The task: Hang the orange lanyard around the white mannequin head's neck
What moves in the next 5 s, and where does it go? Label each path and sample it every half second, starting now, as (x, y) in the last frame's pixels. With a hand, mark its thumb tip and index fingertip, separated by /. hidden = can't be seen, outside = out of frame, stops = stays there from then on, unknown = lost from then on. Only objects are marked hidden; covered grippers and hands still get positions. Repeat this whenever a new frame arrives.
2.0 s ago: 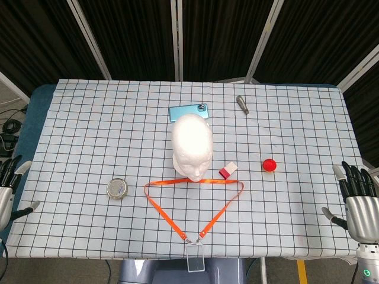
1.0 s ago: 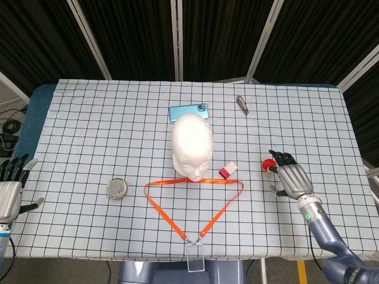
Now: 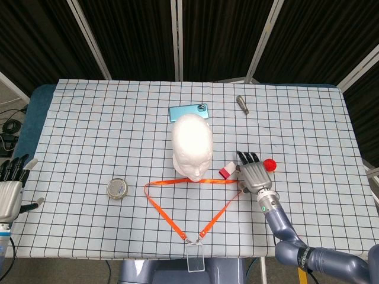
left hand: (43, 199)/(37, 159) (42, 198)/(35, 159) (41, 198)/(35, 159) (58, 196)/(56, 165) (106, 190)/(109, 169) (143, 186)/(146, 172) (151, 186)/(155, 178) (152, 185)/(155, 179) (153, 185)/(155, 181) (153, 185)/(155, 183) (153, 186)/(155, 184)
right hand: (240, 184)/(237, 171) (239, 185)/(234, 173) (238, 186)/(234, 175) (239, 186)/(235, 178) (237, 186)/(235, 182) (238, 185)/(236, 181) (239, 184)/(237, 180) (239, 183)/(237, 180) (239, 184)/(237, 180) (238, 185)/(237, 181) (238, 188)/(235, 185)

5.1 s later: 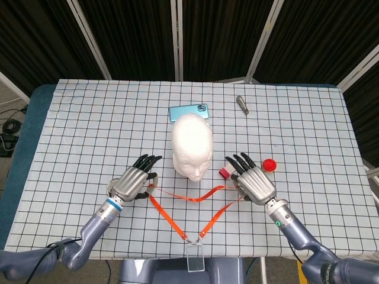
orange lanyard with badge holder: (194, 218) (194, 218) (191, 192) (192, 167) (194, 151) (191, 138) (194, 147) (195, 153) stops
left hand: (153, 186)/(155, 185) (151, 179)/(153, 177) (150, 164)/(152, 162) (148, 146)/(150, 143) (151, 126)/(153, 124) (146, 115)/(148, 113) (146, 123)/(142, 100) (132, 133)/(126, 95) (98, 152)/(93, 111) (69, 178)/(63, 137) (64, 186)/(57, 144)
right hand: (237, 189)/(235, 185) (238, 188)/(235, 185) (230, 167)/(229, 164) (231, 147)/(230, 144) (232, 121)/(231, 118) (235, 103)/(235, 99) (238, 106)/(243, 83) (255, 116)/(259, 82) (270, 143)/(263, 115) (254, 181)/(237, 161) (223, 197)/(208, 182)

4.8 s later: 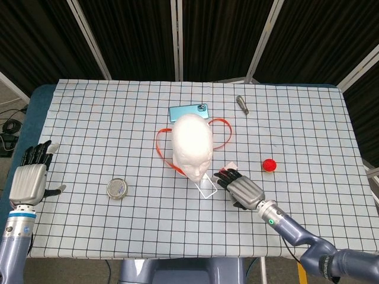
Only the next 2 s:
orange lanyard with badge holder: (194, 151) (194, 151) (197, 158) (199, 173) (200, 182)
right hand: (230, 195)/(213, 179) (213, 199)/(200, 186) (214, 201)/(201, 191) (218, 220)/(204, 211) (220, 232)/(206, 224)

